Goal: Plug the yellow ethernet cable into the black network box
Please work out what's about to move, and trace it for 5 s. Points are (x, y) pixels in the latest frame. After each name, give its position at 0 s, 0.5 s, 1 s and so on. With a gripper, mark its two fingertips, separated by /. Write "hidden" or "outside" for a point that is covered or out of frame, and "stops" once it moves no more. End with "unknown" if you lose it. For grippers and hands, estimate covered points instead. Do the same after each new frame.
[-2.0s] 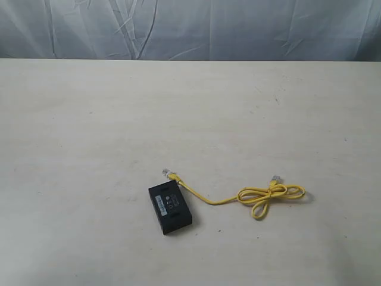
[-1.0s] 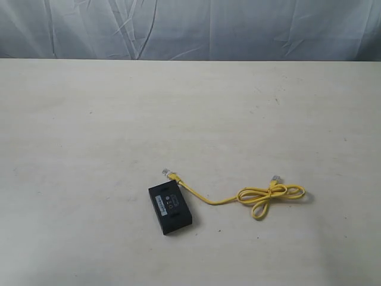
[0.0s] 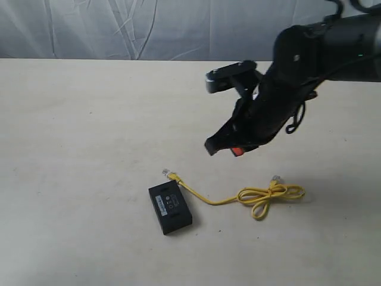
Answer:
yellow ethernet cable: (251, 194) (251, 194) (251, 194) (251, 194) (253, 192) (263, 187) (280, 200) (280, 206) (283, 199) (274, 207) (268, 207)
robot's right gripper: (233, 150)/(233, 150) (183, 185)/(190, 179) (184, 186)/(191, 179) (183, 189)/(190, 182) (188, 188)/(189, 187) (202, 169)/(203, 167) (243, 198)/(243, 196) (218, 233)/(218, 232) (235, 211)/(236, 209) (222, 221)/(223, 219) (214, 223)/(215, 221)

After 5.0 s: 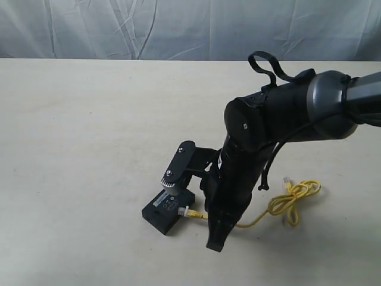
yellow ethernet cable: (268, 207) (269, 196) (270, 185) (270, 182) (271, 186) (269, 198) (271, 210) (271, 210) (270, 212) (269, 212) (273, 210)
robot's left gripper: outside outside outside outside outside (94, 116)/(95, 116) (149, 163)/(150, 163) (159, 178)/(159, 178) (161, 183)/(161, 183) (162, 196)/(162, 196) (164, 196)/(163, 196)
robot's right gripper: (214, 223)/(215, 221) (216, 186)/(217, 185) (210, 176)/(211, 174) (209, 174)/(210, 172) (213, 181)/(214, 179) (211, 204)/(212, 202) (218, 226)/(219, 224) (217, 228)/(218, 226) (215, 231)/(216, 229) (212, 227)/(212, 225) (219, 221)/(220, 219)

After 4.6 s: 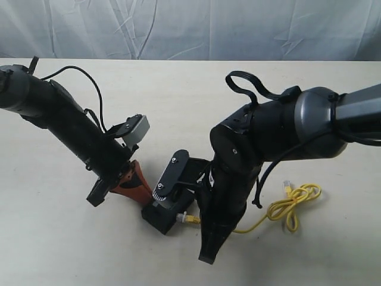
yellow ethernet cable: (268, 212) (274, 210) (279, 209) (277, 209) (275, 209) (271, 206) (267, 211) (266, 208) stops
black network box: (168, 207) (168, 208) (168, 209) (168, 209) (169, 208) (169, 207) (168, 207) (167, 201) (168, 199) stops
robot's left gripper: (162, 196)/(162, 197) (164, 195)/(164, 195) (166, 195)/(166, 195) (167, 195)/(167, 195) (167, 195)/(167, 195) (167, 195)/(167, 195) (167, 194)/(167, 195) (168, 188)/(168, 188) (170, 185)/(170, 185) (149, 155)/(149, 155) (88, 103)/(88, 103)
robot's right gripper: (212, 227)/(213, 225) (219, 221)/(220, 219) (222, 224)/(222, 222) (221, 230)/(222, 228) (219, 222)/(219, 221) (216, 218)/(216, 216) (208, 225)/(209, 223) (205, 217)/(206, 215) (190, 210)/(196, 198) (201, 182)/(202, 180) (261, 134)/(261, 134)

